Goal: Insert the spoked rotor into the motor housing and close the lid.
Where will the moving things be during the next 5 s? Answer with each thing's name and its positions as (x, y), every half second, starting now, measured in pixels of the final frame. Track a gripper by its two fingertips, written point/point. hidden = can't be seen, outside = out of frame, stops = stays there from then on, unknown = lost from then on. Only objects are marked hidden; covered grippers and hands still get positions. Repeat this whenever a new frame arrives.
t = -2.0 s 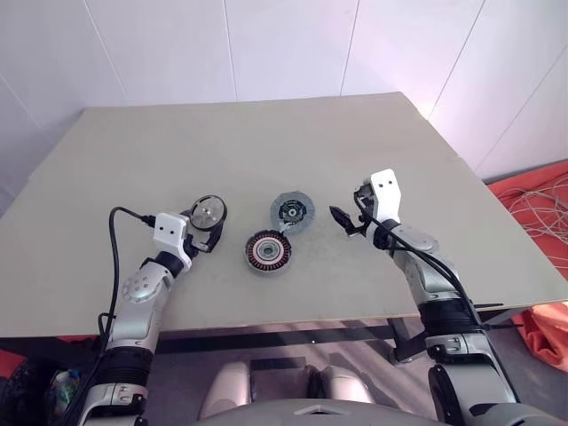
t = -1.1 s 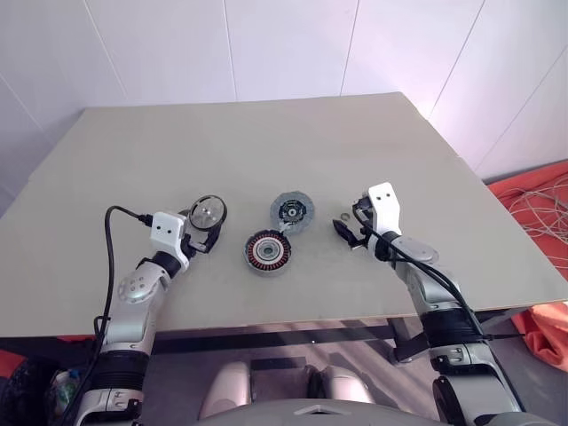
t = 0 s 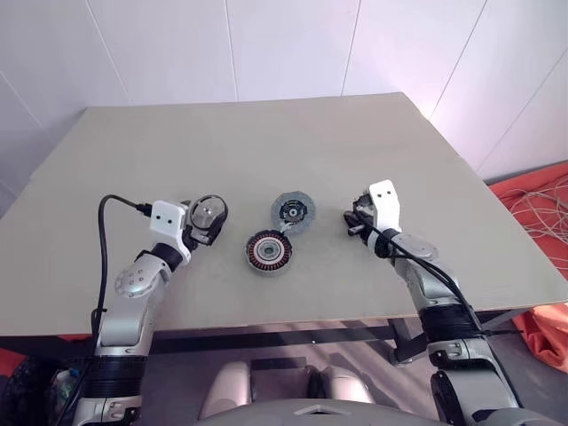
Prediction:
round lid with circuit board: (293, 212) (293, 212) (293, 212) (293, 212) (293, 212) (293, 212) (291, 212) (270, 210) stops
small metal ring: (346, 216) (292, 203) (280, 220) (273, 236) (267, 249) (268, 249) (269, 251) (277, 254) stops
right gripper: (344, 214)/(349, 211) (291, 203)/(295, 199) (279, 220)/(282, 215) (271, 236)/(275, 232) (265, 249)/(269, 245) (266, 250)/(270, 246) (262, 253)/(273, 239) (260, 246)/(280, 227) (270, 223)/(278, 215) (270, 229)/(273, 226) (268, 241)/(271, 237)

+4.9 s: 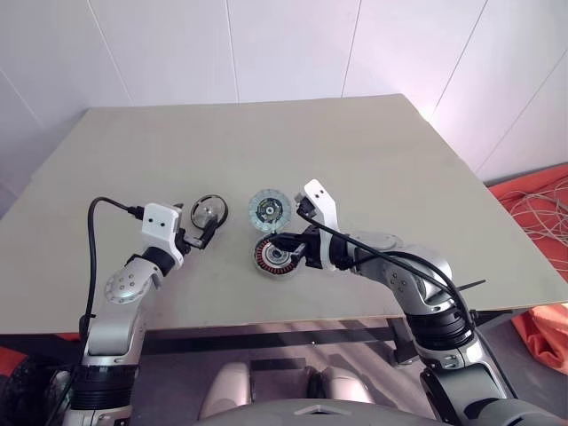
left gripper: (217, 216)/(183, 204) (217, 216)/(183, 204) (215, 216)/(182, 204) (214, 216)/(181, 204) (213, 215)/(180, 203) (212, 213)/(179, 202) (210, 215)/(175, 203) (208, 216)/(173, 203) (205, 216)/(170, 204) (202, 216)/(168, 207) (199, 216)/(165, 209)
right gripper: (268, 241)/(271, 237) (270, 241)/(272, 238) (272, 246)/(275, 242) (274, 248)/(277, 245) (277, 245)/(279, 241) (276, 242)/(279, 238) (277, 246)/(280, 243) (271, 251)/(274, 248) (267, 253)/(270, 250) (267, 254)/(270, 251) (274, 234)/(276, 231)

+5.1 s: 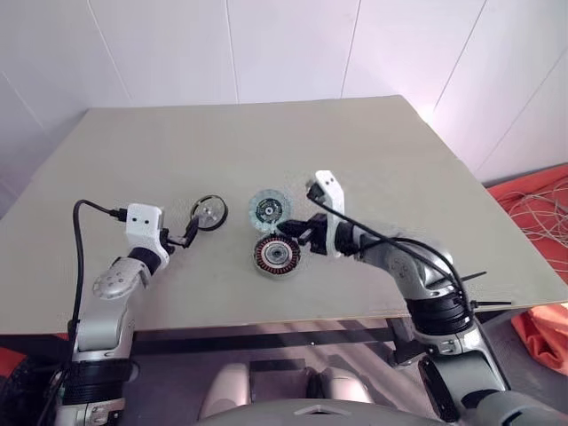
spoked metal rotor: (209, 213) (209, 213) (209, 213) (210, 213) (214, 210) (218, 208) (218, 207) (219, 205) (220, 202) (215, 202) (224, 198)
left gripper: (198, 216)/(164, 209) (203, 222)/(171, 220) (209, 212)/(191, 217) (208, 207)/(201, 215) (213, 206)/(209, 212) (220, 203)/(216, 209) (217, 205)/(214, 210) (219, 203)/(216, 209) stops
right gripper: (276, 227)/(279, 224) (294, 205)/(298, 202) (299, 200)/(302, 197) (300, 199)/(303, 197) (300, 198)/(304, 196) (300, 198)/(304, 195) (301, 197)/(304, 194) (301, 197)/(304, 194) (301, 196)/(304, 194) (303, 196)/(305, 193) (313, 201)/(317, 198)

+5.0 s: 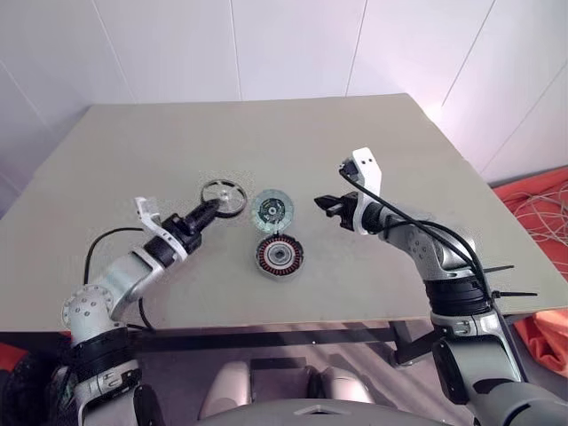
spoked metal rotor: (224, 198) (282, 221) (278, 238) (280, 242) (288, 246) (286, 249) (283, 253) stops
left gripper: (218, 200)/(217, 206) (272, 222)/(271, 228) (271, 238)/(269, 244) (273, 240)/(272, 246) (280, 241)/(279, 248) (273, 240)/(270, 251) (264, 238)/(260, 254) (256, 233)/(250, 248) (248, 225)/(241, 235) (241, 220)/(236, 226) (240, 219)/(236, 224)
right gripper: (313, 201)/(317, 198) (321, 212)/(325, 209) (322, 211)/(325, 208) (314, 201)/(317, 198) (315, 201)/(318, 198) (314, 199)/(317, 196) (313, 199)/(316, 195) (304, 214)/(307, 210) (292, 236)/(295, 232) (281, 243)/(284, 239) (278, 245)/(281, 241)

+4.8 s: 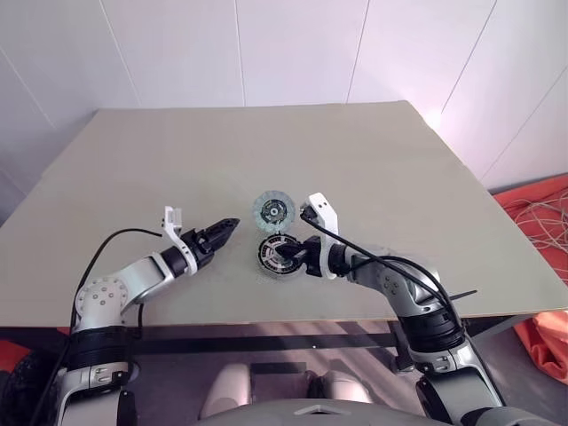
spoked metal rotor: (281, 254) (282, 254) (282, 254) (282, 254) (281, 254) (280, 254) (280, 254) (280, 252) (281, 250) (281, 245) (285, 236)
motor housing with copper coils: (282, 256) (282, 256) (282, 256) (282, 256) (281, 256) (280, 256) (280, 256) (280, 255) (280, 252) (279, 247) (282, 239)
round lid with circuit board: (275, 211) (275, 211) (275, 211) (275, 211) (274, 211) (272, 211) (272, 211) (276, 210) (283, 207) stops
left gripper: (240, 219)/(235, 225) (242, 219)/(238, 224) (244, 218)/(240, 224) (250, 217)/(239, 219) (255, 219)/(238, 218) stops
right gripper: (275, 249)/(278, 246) (282, 238)/(285, 234) (290, 226)/(292, 222) (307, 235)/(306, 215) (318, 254)/(307, 228) (325, 265)/(302, 247) (318, 272)/(294, 253) (311, 270)/(292, 254) (305, 262)/(294, 252) (300, 254)/(294, 247) (300, 247)/(294, 240)

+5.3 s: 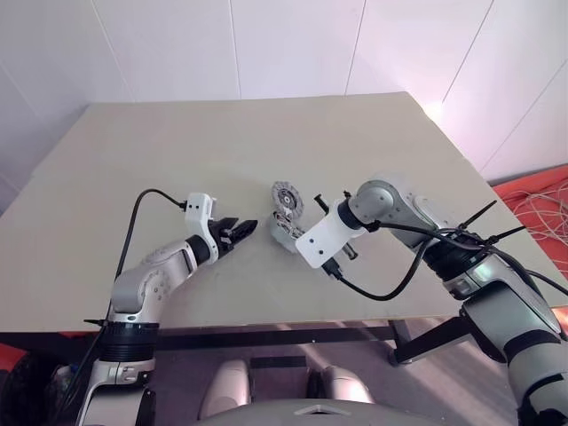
spoked metal rotor: (291, 230) (293, 229) (276, 230) (271, 228) (256, 231) (256, 238) stops
motor housing with copper coils: (288, 233) (290, 233) (273, 233) (268, 231) (256, 235) (256, 241) stops
round lid with circuit board: (288, 201) (283, 201) (278, 199) (279, 200) (274, 201) (275, 200) (276, 200) (276, 200) (272, 199) (266, 198) (260, 197)
left gripper: (258, 221)/(239, 218) (257, 222)/(238, 219) (254, 223)/(237, 219) (248, 221)/(230, 218) (231, 216)/(212, 215) (235, 216)/(216, 216) stops
right gripper: (304, 244)/(299, 238) (309, 246)/(303, 240) (305, 243)/(287, 223) (299, 240)/(274, 209) (294, 241)/(267, 206) (292, 261)/(265, 225) (286, 267)/(261, 237) (284, 265)/(261, 241) (281, 262)/(263, 243) (277, 257)/(265, 244) (272, 252)/(266, 245)

